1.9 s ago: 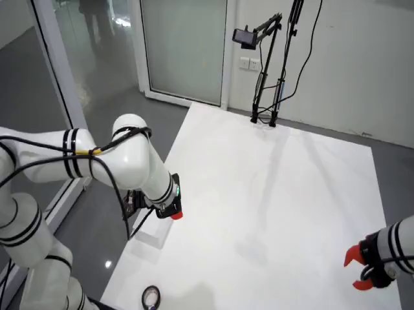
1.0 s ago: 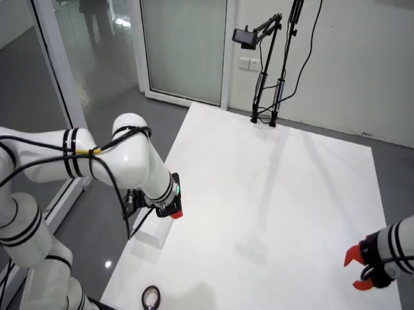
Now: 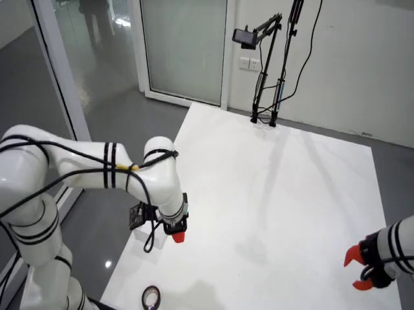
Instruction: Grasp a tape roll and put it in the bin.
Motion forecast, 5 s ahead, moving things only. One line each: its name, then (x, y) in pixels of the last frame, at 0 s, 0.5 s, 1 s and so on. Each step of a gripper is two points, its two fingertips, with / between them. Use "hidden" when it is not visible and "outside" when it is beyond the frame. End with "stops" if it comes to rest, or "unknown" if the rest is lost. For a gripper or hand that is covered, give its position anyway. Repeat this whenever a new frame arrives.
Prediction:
black tape roll: (151, 298) (151, 298) (151, 298) (151, 298) (151, 298) (151, 298) (151, 298) (151, 298) (151, 298) (155, 295) (156, 288)
gripper: (177, 219)/(177, 238) (174, 230)/(174, 255) (170, 241)/(169, 266) (164, 253)/(163, 280) (158, 263)/(156, 290) (155, 263)/(153, 289) (155, 266)/(153, 292) (156, 271)/(154, 295) (156, 283)/(155, 286) (157, 285)/(157, 286) (159, 275)/(159, 276)

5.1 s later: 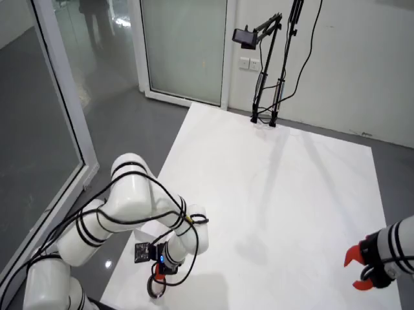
black tape roll: (156, 286) (158, 264) (156, 232) (156, 223) (155, 215) (154, 211) (154, 216) stops
gripper: (159, 274)/(159, 274) (161, 253)/(161, 254) (156, 216)/(156, 217) (149, 191)/(149, 192) (153, 193)/(153, 194) (157, 204)/(158, 204) (156, 199)/(160, 217) (160, 209)/(160, 209) (162, 197)/(162, 197) (167, 186)/(167, 187) (173, 187)/(173, 187)

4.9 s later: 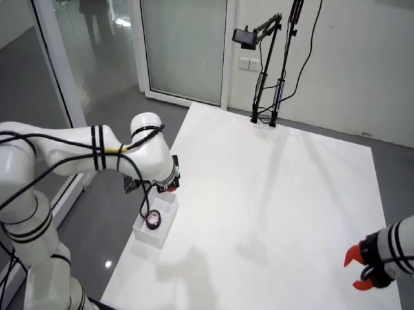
gripper: (172, 185)/(172, 185) (176, 204)/(176, 204) (178, 222)/(178, 223) (178, 229)/(178, 230) (178, 230)/(178, 231) (178, 227)/(178, 228) (177, 220)/(177, 220) (175, 209)/(175, 210) (176, 213)/(176, 213) (176, 215)/(176, 215) (175, 210)/(175, 210)

